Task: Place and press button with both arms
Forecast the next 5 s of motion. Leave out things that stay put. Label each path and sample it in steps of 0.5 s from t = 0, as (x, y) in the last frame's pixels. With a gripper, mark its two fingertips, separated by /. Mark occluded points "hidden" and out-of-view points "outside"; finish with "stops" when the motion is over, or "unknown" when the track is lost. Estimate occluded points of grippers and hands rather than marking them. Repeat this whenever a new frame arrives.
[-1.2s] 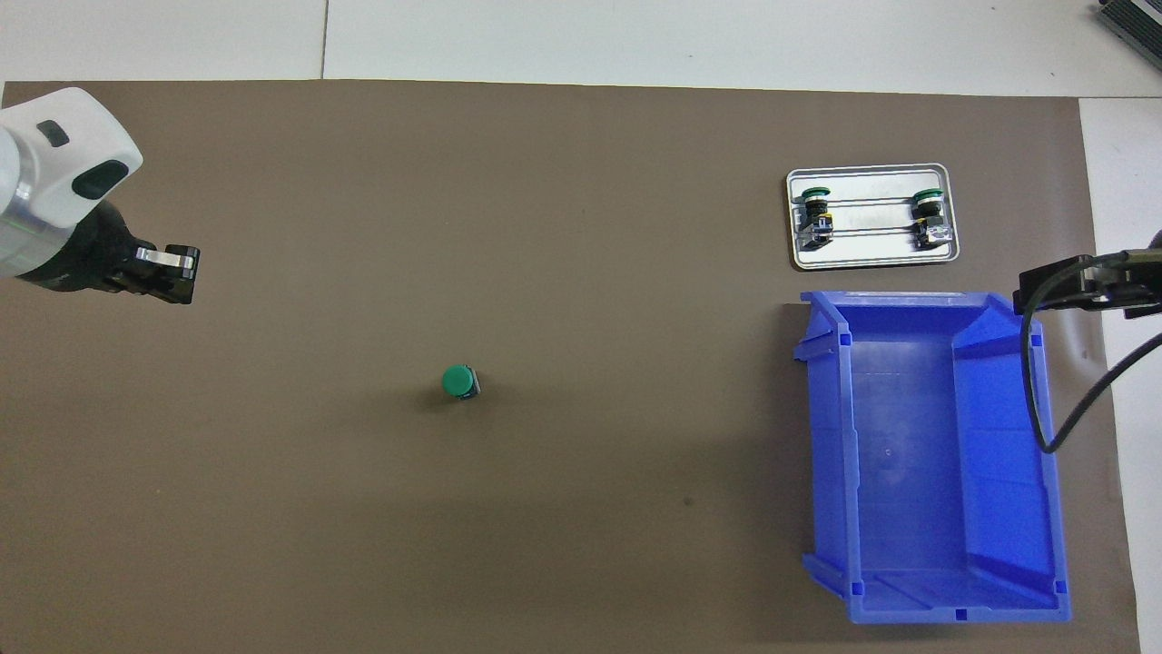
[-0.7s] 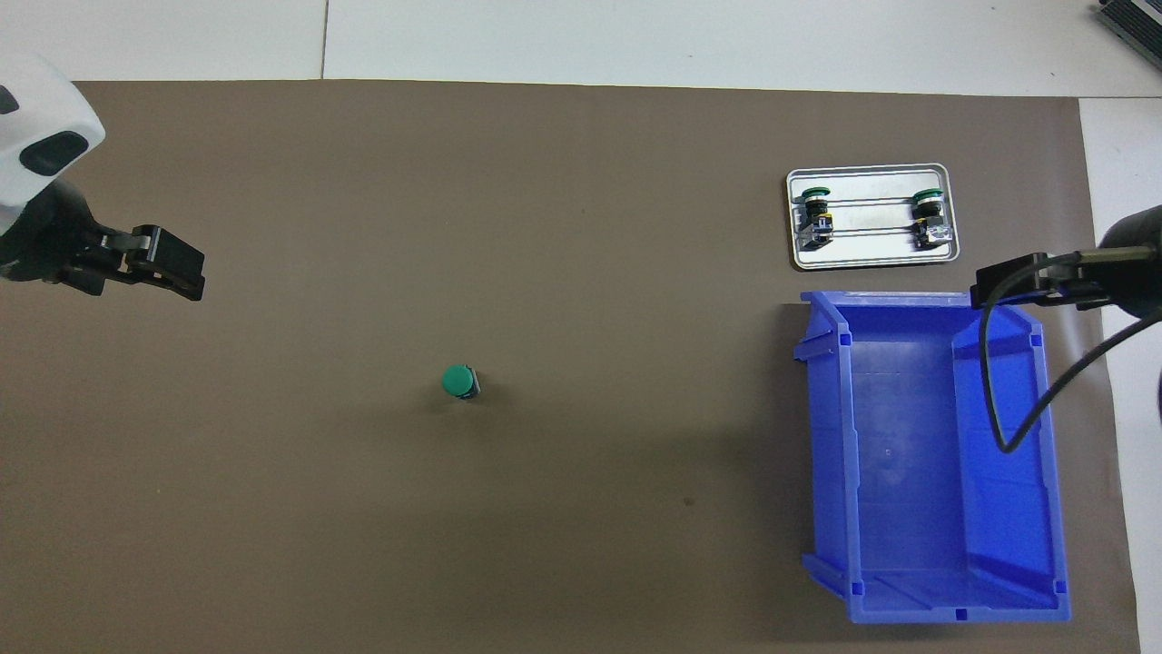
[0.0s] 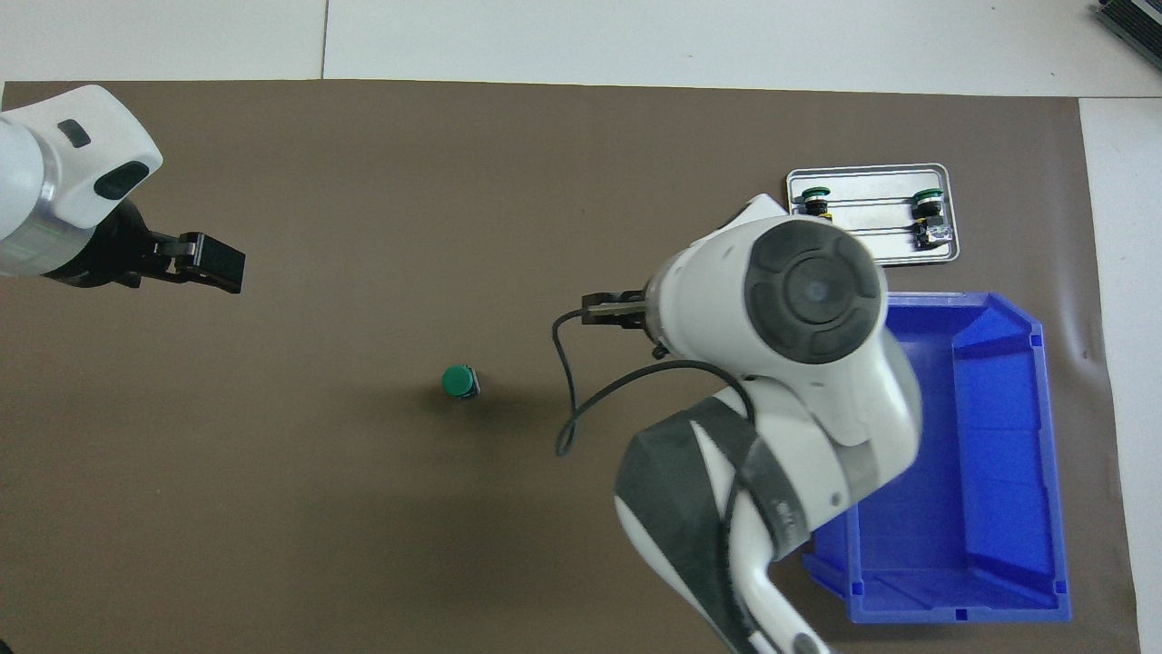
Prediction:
green push button: (461, 381) (461, 381) hidden (461, 381) (461, 381) hidden hidden (483, 326) (671, 246) (894, 258) (914, 312)
robot's left gripper: (231, 280)/(136, 276) (227, 286)/(132, 282) (228, 286)/(132, 282) (228, 287)/(132, 282) (228, 287)/(132, 282) (228, 287)/(132, 282) (228, 287)/(132, 282) (226, 287)/(130, 282) (184, 283)/(83, 282) (161, 308)/(59, 307) (166, 329)/(65, 328)
robot's right gripper: (689, 313)/(608, 313) (539, 353)/(464, 354) (502, 375)/(433, 386) (496, 387)/(432, 403) (500, 377)/(439, 398) (496, 374)/(438, 396) (478, 379)/(457, 387) (501, 332)/(478, 339) (688, 262)/(660, 263) (903, 278)/(875, 283) (955, 343)/(931, 347)

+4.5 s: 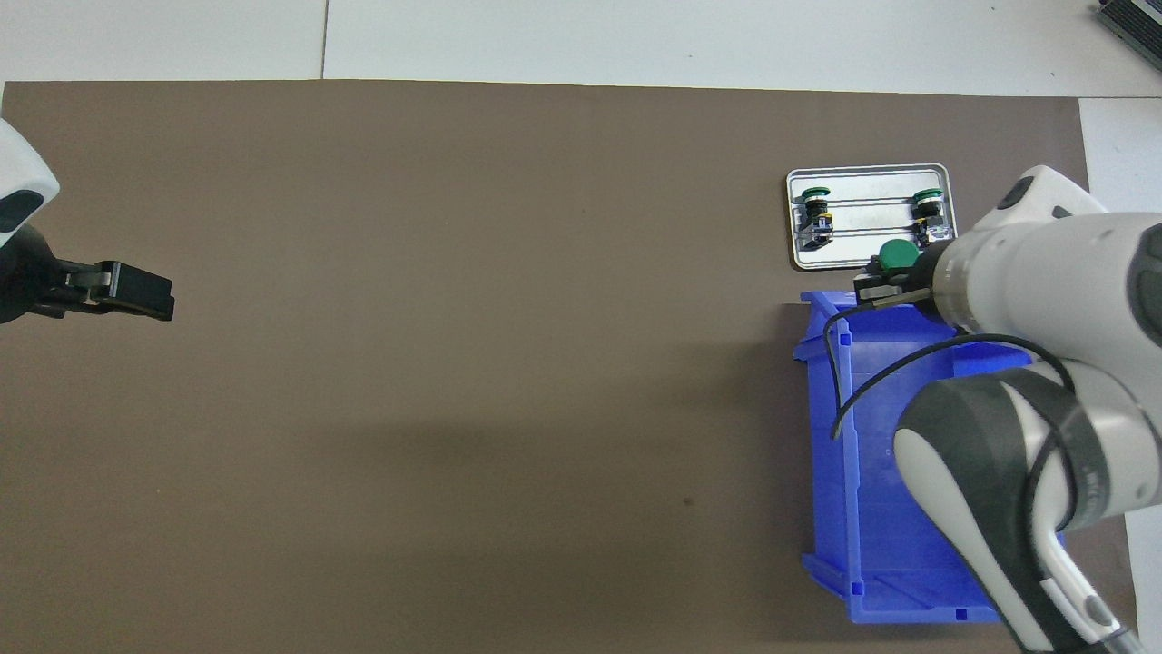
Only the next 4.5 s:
green push button: (895, 258) (915, 312) (926, 359) (910, 379) (902, 391) stops
robot's left gripper: (161, 308)/(59, 307) (166, 329)/(65, 328) stops
robot's right gripper: (904, 278)/(875, 283) (955, 343)/(930, 347) (919, 369)/(897, 372) (907, 388)/(885, 390) (942, 382)/(882, 388) (1051, 341)/(976, 342) (1128, 327)/(1034, 316) (1151, 318)/(1036, 307) (1147, 299)/(1037, 296) (1129, 306)/(1023, 305)

